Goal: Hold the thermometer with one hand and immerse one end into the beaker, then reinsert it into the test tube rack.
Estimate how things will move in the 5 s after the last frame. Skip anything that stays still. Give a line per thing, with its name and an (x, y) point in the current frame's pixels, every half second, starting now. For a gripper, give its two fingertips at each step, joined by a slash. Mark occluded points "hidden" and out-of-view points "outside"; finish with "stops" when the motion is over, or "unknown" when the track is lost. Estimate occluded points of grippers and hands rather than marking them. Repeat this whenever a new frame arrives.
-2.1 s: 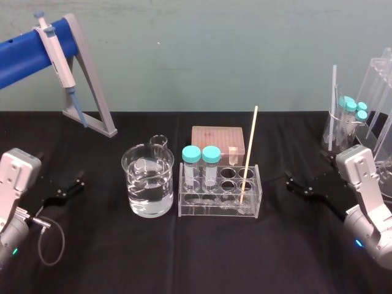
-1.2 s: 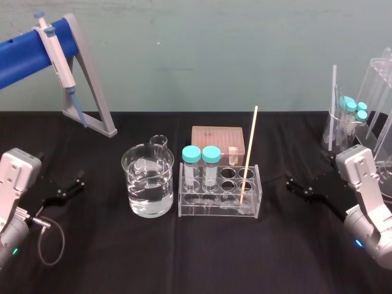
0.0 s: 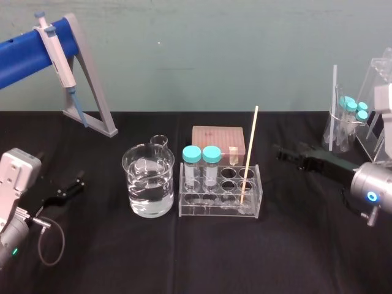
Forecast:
thin wooden stick (thermometer): (249, 154) (249, 154) (249, 154) (249, 154) (251, 155) (254, 153) (255, 144) (255, 113) (249, 62) (184, 53) (153, 91)
robot's right gripper: (271, 146)/(296, 145) (250, 130)/(274, 133) (236, 131)/(260, 136) (232, 132)/(252, 136) (239, 136)/(247, 138) (244, 139)/(246, 139) (243, 127)/(245, 127) (242, 107)/(245, 106) (229, 45)/(232, 44) (161, 37)/(163, 36) (127, 82)/(130, 81)

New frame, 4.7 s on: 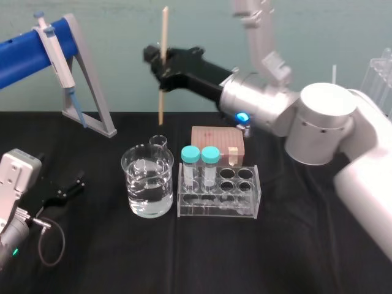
thin wooden stick (thermometer): (163, 66) (147, 108) (142, 136) (144, 145) stops
robot's right gripper: (140, 54)/(143, 52) (123, 99)/(125, 97) (123, 125)/(125, 123) (127, 131)/(129, 129) stops

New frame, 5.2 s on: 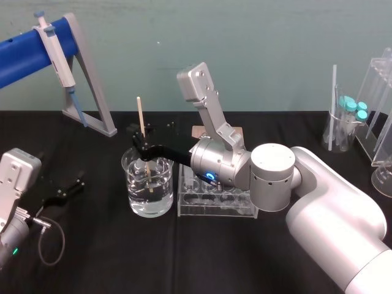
thin wooden stick (thermometer): (145, 145) (145, 144) (145, 144) (155, 125) (180, 79) (228, 66) (255, 84) (257, 108) (257, 126) (254, 135) (251, 145)
robot's right gripper: (126, 130)/(128, 128) (126, 130)/(128, 128) (126, 130)/(128, 128) (128, 121)/(131, 120) (144, 66)/(146, 64) (219, 42)/(222, 40) (244, 82)/(246, 81) (245, 104)/(247, 103) (239, 110)/(241, 109) (237, 118)/(239, 117) (235, 131)/(237, 129)

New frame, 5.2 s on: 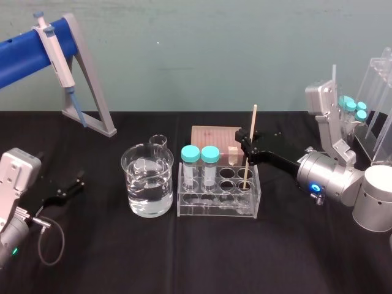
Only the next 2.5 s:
thin wooden stick (thermometer): (249, 148) (246, 151) (238, 153) (232, 154) stops
robot's right gripper: (235, 133)/(237, 132) (233, 139)/(237, 137) (228, 143)/(242, 135) (227, 132)/(253, 120) (264, 129)/(296, 121) (264, 144)/(296, 139)

